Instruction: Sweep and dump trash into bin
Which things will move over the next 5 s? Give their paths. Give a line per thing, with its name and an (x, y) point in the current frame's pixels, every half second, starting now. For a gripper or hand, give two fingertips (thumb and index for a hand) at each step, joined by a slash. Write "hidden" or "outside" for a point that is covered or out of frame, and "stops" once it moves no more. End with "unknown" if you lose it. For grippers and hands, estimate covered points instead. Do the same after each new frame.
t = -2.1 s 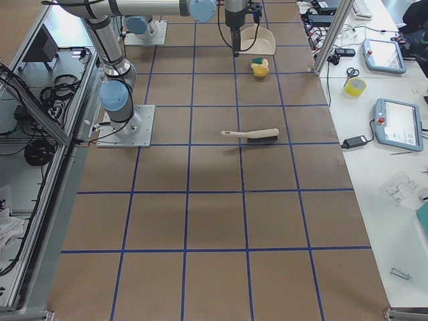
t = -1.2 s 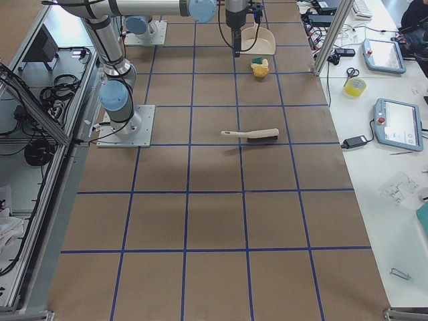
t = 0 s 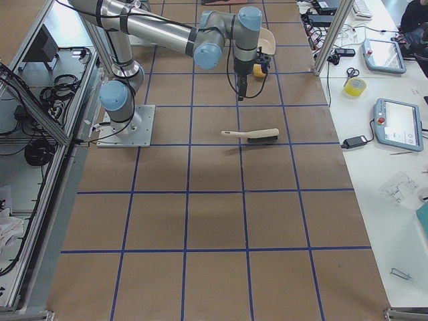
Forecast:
cream hand brush with black bristles: (254, 135) (254, 135) (254, 135) (255, 134) (257, 132) (258, 129) (260, 110) (262, 91) (262, 76) (257, 70) (254, 65)
orange-yellow bread roll: (261, 72) (261, 72) (261, 72) (261, 72) (261, 72) (261, 72) (261, 72) (261, 72) (260, 71) (259, 67) (258, 63)
robot's left gripper: outside outside outside outside outside outside outside outside outside outside (248, 1)/(234, 3)
robot's right gripper: (239, 87)/(240, 101) (234, 113)/(236, 128) (230, 123)/(234, 139) (229, 126)/(233, 141) (230, 134)/(232, 140) (234, 130)/(235, 134) (244, 97)/(245, 101) (244, 81)/(245, 84) (240, 71)/(240, 73) (235, 64)/(235, 66) (233, 62)/(233, 65)

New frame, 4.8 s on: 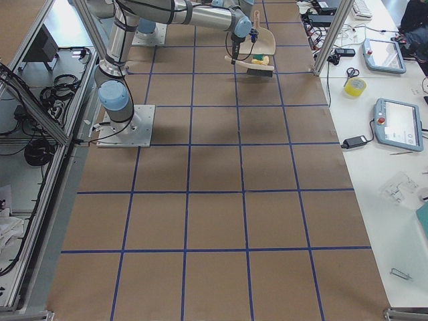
cream hand brush with black bristles: (254, 67) (253, 61) (253, 55) (253, 50) (255, 46) (257, 40) (259, 33) (262, 40) (264, 50) (270, 59) (280, 70)
green and yellow sponge: (258, 58) (261, 52) (263, 46) hidden hidden hidden (265, 43) stops
orange-yellow bread roll: (258, 65) (257, 58) (255, 51) (254, 47) (254, 46) (253, 45) (253, 44) (264, 51) (276, 59) (283, 63) (283, 62)
pale yellow croissant piece: (264, 62) (266, 56) (267, 50) hidden hidden hidden (266, 48) stops
robot's left gripper: (245, 0)/(232, 1) (252, 4)/(239, 6) (261, 8)/(248, 9) (262, 15)/(249, 15) (263, 15)/(250, 16) (262, 16)/(249, 16) (260, 18)/(247, 18) (258, 17)/(246, 17) (257, 18)/(245, 18) (256, 19)/(246, 19) (254, 20)/(248, 20)
robot's right gripper: (233, 62)/(233, 65) (234, 60)/(234, 63) (231, 54)/(231, 56) (231, 45)/(231, 48) (233, 42)/(234, 45) (235, 37)/(235, 40) (238, 26)/(237, 30) (239, 27)/(238, 31) (240, 42)/(239, 44) (247, 54)/(247, 57) (258, 67)/(258, 69)

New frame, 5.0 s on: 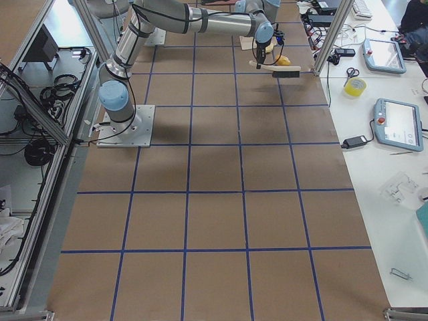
cream hand brush with black bristles: (280, 70) (282, 69) (285, 68) (281, 64) (272, 56) (269, 49) (266, 43) (262, 38) (262, 51) (265, 80) (268, 109)
beige dustpan: (258, 34) (258, 35) (258, 36) (258, 36) (258, 37) (258, 37) (258, 37) (258, 37) (258, 33) (258, 25) (258, 18)
green and yellow sponge: (265, 43) hidden hidden hidden (264, 46) (260, 41) (257, 40) (255, 40) (253, 35) (253, 27) (253, 19)
orange-yellow bread roll: (283, 62) (282, 61) (282, 60) (280, 57) (275, 52) (270, 45) (270, 45) (269, 44) (269, 39) (269, 30) (269, 22)
pale yellow croissant piece: (267, 47) (265, 49) (264, 50) (264, 51) (265, 51) (257, 45) (256, 45) (254, 45) (254, 41) (254, 33) (255, 25)
robot's left gripper: (255, 20)/(247, 20) (254, 21)/(249, 21) (254, 23)/(250, 22) (254, 23)/(250, 23) (254, 24)/(250, 23) (254, 24)/(250, 23) (254, 23)/(250, 23) (254, 23)/(250, 23) (254, 23)/(250, 23) (255, 22)/(251, 22) (254, 11)/(249, 11)
robot's right gripper: (258, 66)/(258, 69) (264, 72)/(266, 74) (267, 72)/(270, 75) (262, 67)/(264, 69) (252, 57)/(253, 60) (247, 47)/(248, 50) (242, 34)/(242, 37) (241, 25)/(240, 29) (243, 35)/(242, 38) (246, 68)/(245, 71) (245, 101)/(245, 105)

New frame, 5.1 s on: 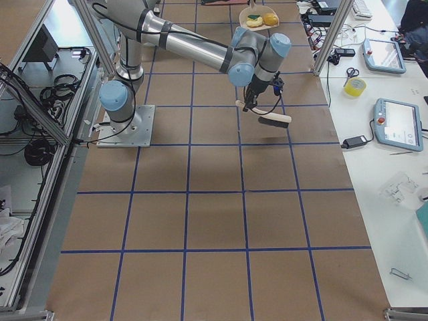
cream hand brush with black bristles: (268, 116) (266, 121) (264, 126) (262, 130) (261, 133) (261, 134) (260, 135) (259, 135) (256, 135) stops
robot's left gripper: (253, 8)/(248, 8) outside outside outside outside outside outside stops
robot's right gripper: (245, 107)/(245, 111) (244, 126)/(245, 130) (239, 127)/(240, 131) (237, 126)/(237, 130) (237, 129)/(237, 134) (236, 131)/(237, 135) (236, 132)/(237, 136) (236, 132)/(237, 137) (236, 128)/(238, 140) (238, 127)/(240, 139) (245, 113)/(246, 127)

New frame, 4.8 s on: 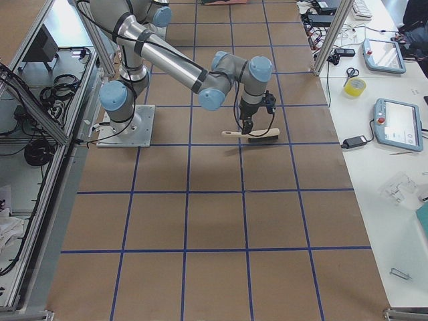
robot's right gripper: (242, 120)/(244, 134) (246, 92)/(247, 108) (244, 62)/(244, 76) (241, 47)/(241, 60) (236, 46)/(236, 59) (236, 45)/(237, 58) (236, 44)/(236, 58) (235, 41)/(236, 55) stops

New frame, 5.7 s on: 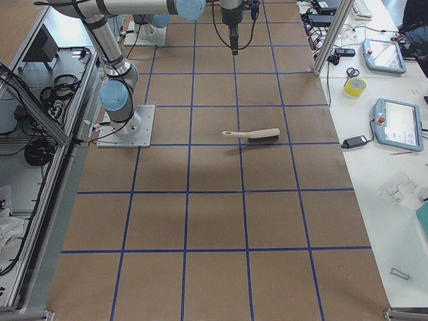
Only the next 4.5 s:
beige dustpan: hidden hidden hidden hidden (235, 13) (239, 18) (244, 22) (247, 25) (251, 28) (253, 29)
reacher tool with green handle: hidden hidden hidden hidden (394, 39) (379, 48) (364, 57) (362, 60) (360, 63) (359, 64)
human hand: outside outside outside outside (396, 16)/(392, 17) (384, 18)/(380, 18) (373, 19)/(369, 19) (371, 24)/(365, 20) (369, 28)/(361, 22) (368, 31)/(359, 23)
robot's left gripper: outside outside outside outside outside (238, 7)/(233, 7) (239, 8)/(234, 8) (241, 9)/(237, 9) (248, 13)/(243, 13) (252, 20)/(247, 19)

